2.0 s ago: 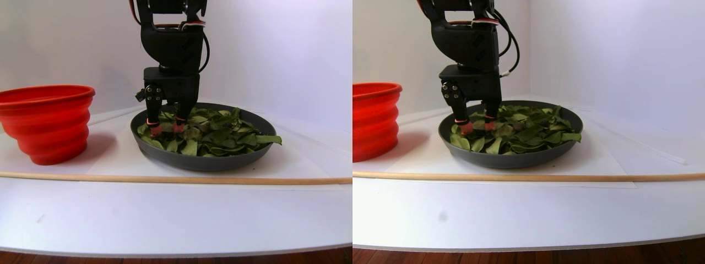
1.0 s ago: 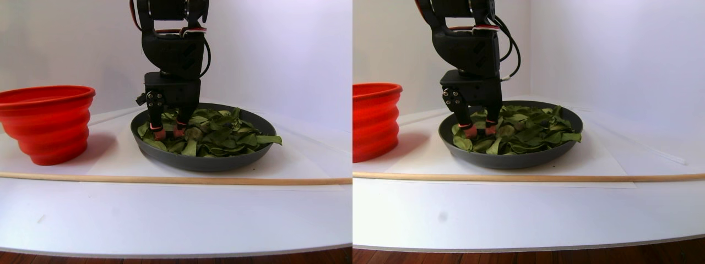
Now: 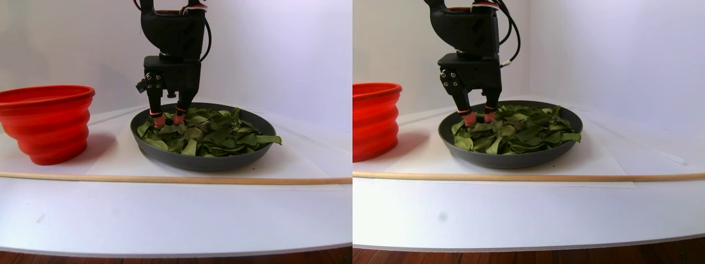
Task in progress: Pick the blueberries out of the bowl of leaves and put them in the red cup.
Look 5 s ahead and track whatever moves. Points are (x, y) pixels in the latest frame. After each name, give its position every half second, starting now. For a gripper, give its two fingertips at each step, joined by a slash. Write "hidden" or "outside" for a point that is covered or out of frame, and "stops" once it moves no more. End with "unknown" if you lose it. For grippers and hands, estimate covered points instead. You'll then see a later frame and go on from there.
dark blueberry: (169, 122) (160, 113) (148, 100) (133, 86) (114, 78) (91, 73) (68, 69) hidden hidden hidden hidden
black gripper with pink fingertips: (160, 127)/(177, 123) (151, 116)/(169, 114) (139, 104)/(157, 101) (124, 90)/(142, 88) (103, 82)/(123, 82) (79, 77)/(101, 79) (55, 71)/(78, 75) (67, 71)/(91, 75) (88, 71)/(112, 74) (108, 71)/(133, 74) (133, 71)/(158, 72)

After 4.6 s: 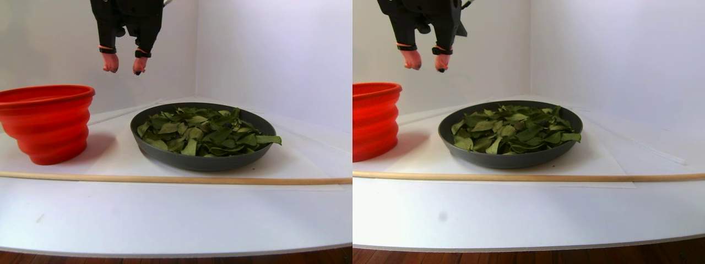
black gripper with pink fingertips: (112, 71)/(138, 74) (139, 71)/(162, 71) (164, 73)/(187, 71) (186, 83)/(208, 80) (202, 95)/(223, 92) (212, 105)/(231, 102) (216, 114)/(235, 111) (218, 119)/(238, 117) (218, 123)/(238, 121) stops

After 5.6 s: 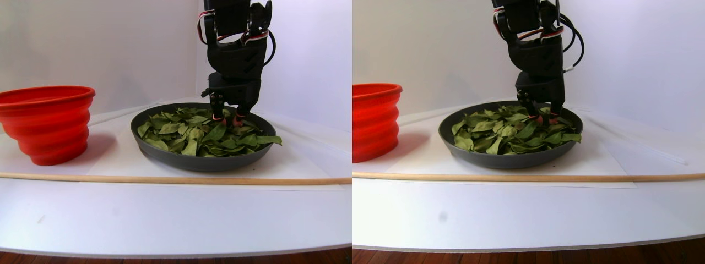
dark blueberry: hidden (230, 125) (223, 123) (214, 116) (200, 109) (186, 103) (169, 94) (148, 89) (128, 78) (100, 73) hidden
black gripper with pink fingertips: (220, 125)/(239, 125) (222, 127)/(239, 127) (215, 124)/(231, 124) (206, 117)/(222, 116) (192, 109)/(207, 108) (178, 102)/(192, 101) (161, 94)/(176, 93) (140, 88)/(154, 88) (120, 76)/(136, 78) (93, 69)/(109, 74) (86, 69)/(105, 74)

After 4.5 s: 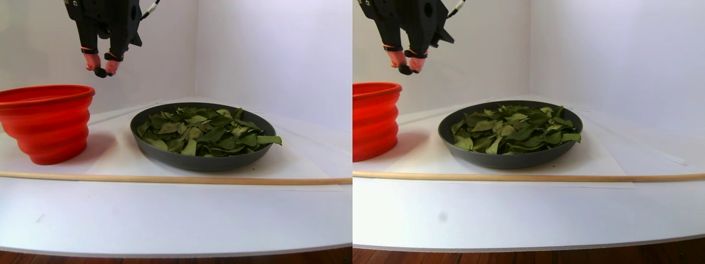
black gripper with pink fingertips: (93, 69)/(109, 74) (86, 69)/(105, 74) (79, 69)/(100, 75) (73, 68)/(96, 76) (107, 73)/(129, 77) (138, 69)/(157, 70) (160, 78)/(179, 77) (179, 84)/(197, 83) (198, 95)/(214, 93) (209, 105)/(225, 103) (212, 112)/(229, 111)

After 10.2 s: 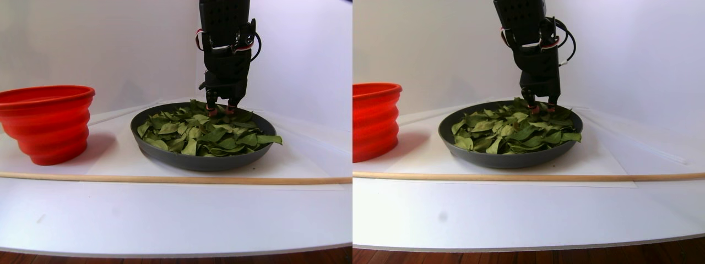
dark blueberry: hidden hidden hidden hidden hidden hidden (217, 115) (214, 110) (207, 106) (196, 101) (183, 96)
black gripper with pink fingertips: (214, 116)/(229, 114) (213, 117)/(230, 116) (211, 116)/(229, 114) (211, 116)/(229, 116) (213, 117)/(228, 117) (211, 117)/(226, 117) (209, 116)/(225, 116) (206, 112)/(221, 111) (200, 109)/(215, 106) (188, 104)/(203, 101) (174, 98)/(191, 96)

